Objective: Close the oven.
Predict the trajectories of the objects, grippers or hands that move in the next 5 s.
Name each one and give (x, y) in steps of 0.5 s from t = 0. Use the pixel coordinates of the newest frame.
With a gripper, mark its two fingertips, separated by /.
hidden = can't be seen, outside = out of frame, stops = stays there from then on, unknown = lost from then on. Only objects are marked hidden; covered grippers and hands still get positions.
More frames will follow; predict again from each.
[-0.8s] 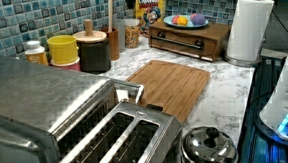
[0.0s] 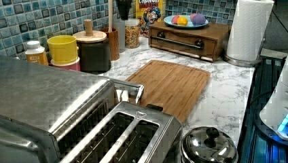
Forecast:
toaster oven door: (94, 100) (94, 100) (94, 100) (94, 100) (94, 100) (94, 100) (94, 100) (94, 100) (94, 100) (94, 98) (90, 92)
black robot gripper: (123, 20)/(126, 19) (120, 29)/(123, 28) (116, 38)/(118, 37) (111, 60)/(113, 59) (112, 76)/(115, 76) (110, 79)/(113, 78) (106, 81)/(109, 80) (105, 84)/(108, 83) (106, 84)/(109, 83) (104, 80)/(107, 80) (97, 70)/(99, 69)

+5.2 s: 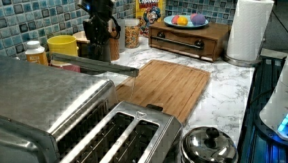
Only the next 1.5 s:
toaster oven door: (88, 90) (85, 89) (78, 88) (72, 90)
black robot gripper: (93, 66)/(96, 65) (83, 63)/(86, 62) (67, 62)/(70, 61) (59, 66)/(62, 65)

